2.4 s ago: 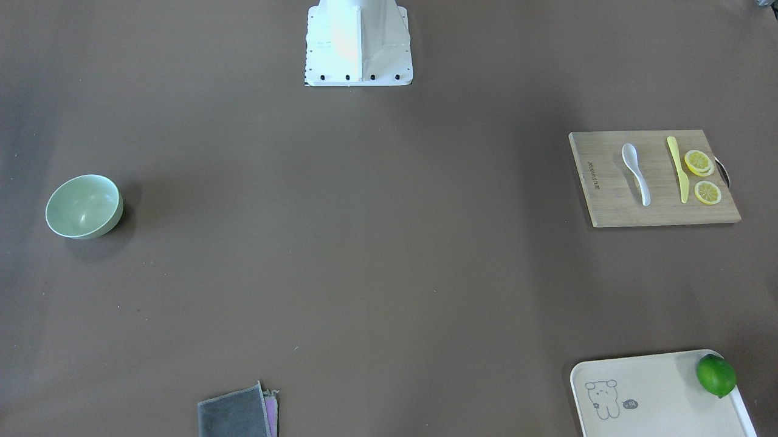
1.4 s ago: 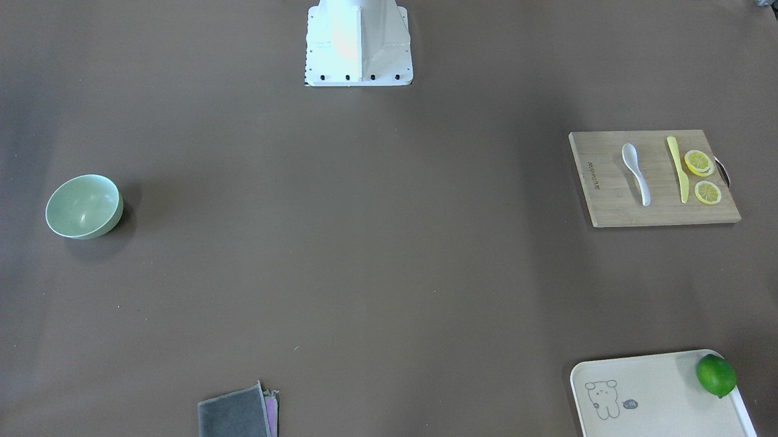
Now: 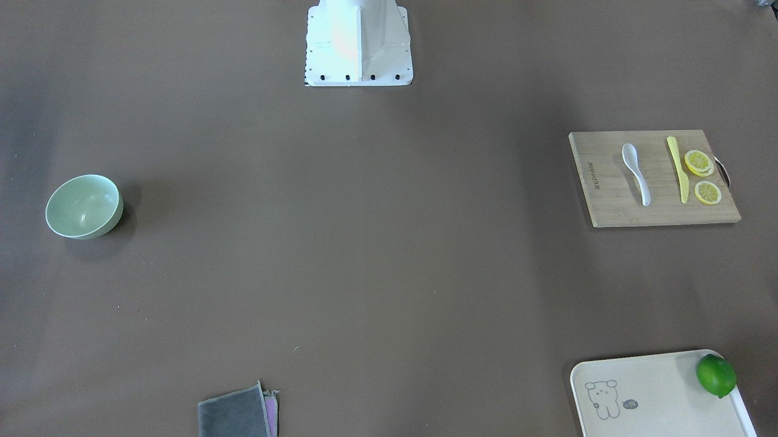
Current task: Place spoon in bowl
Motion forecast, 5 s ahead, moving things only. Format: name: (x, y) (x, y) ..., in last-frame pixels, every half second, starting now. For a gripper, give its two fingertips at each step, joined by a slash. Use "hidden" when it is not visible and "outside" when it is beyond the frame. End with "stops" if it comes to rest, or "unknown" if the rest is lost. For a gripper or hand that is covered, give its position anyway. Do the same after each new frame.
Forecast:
light green bowl: (84, 206) (84, 206) (84, 206) (84, 206) (84, 206) (90, 206) (98, 205) (133, 201) (220, 187) (287, 175) (327, 163)
robot's left gripper: outside outside outside/(765, 174) (768, 191)/(724, 184) (739, 196)/(696, 190) (719, 197)/(677, 192) (692, 195)/(651, 192) (670, 191)/(634, 190) (657, 188)/(624, 187) (651, 187)/(628, 186) (644, 187)/(634, 187)
robot's right gripper: outside outside outside (29, 214)/outside (51, 211)/(6, 218) (62, 211)/(22, 217) (57, 213)/(50, 214) (97, 206)/(95, 207) (192, 190)/(190, 190) (266, 173)/(265, 174) (304, 162)/(302, 162)

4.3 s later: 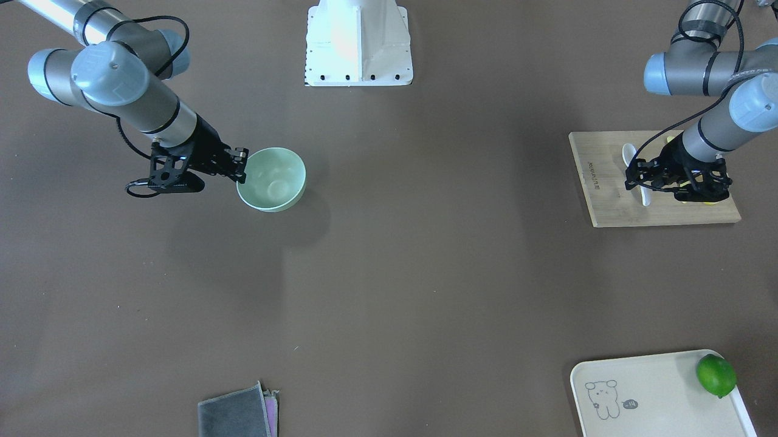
light green bowl: (271, 180) (311, 168) (340, 159) (349, 156) stops
white spoon: (636, 172) (636, 172) (624, 173) (578, 173) (491, 165) (419, 155) (381, 154) (369, 165) (357, 176) stops
robot's left gripper: (653, 187)/(626, 186) (649, 187)/(631, 187) (638, 189)/(630, 188) (590, 192)/(583, 192) (496, 185)/(489, 185) (426, 171)/(418, 171) (373, 166)/(365, 166) (369, 171)/(353, 171) (466, 170)/(422, 166) (620, 172)/(570, 163) (755, 167)/(703, 154)
robot's right gripper: (242, 180)/(240, 180) (292, 166)/(290, 166) (314, 158)/(313, 158) (322, 156)/(320, 156) (328, 159)/(303, 160) (266, 173)/(227, 173) (156, 181)/(115, 182) (95, 183)/(53, 184) (61, 188)/(17, 191) (6, 191)/outside outside

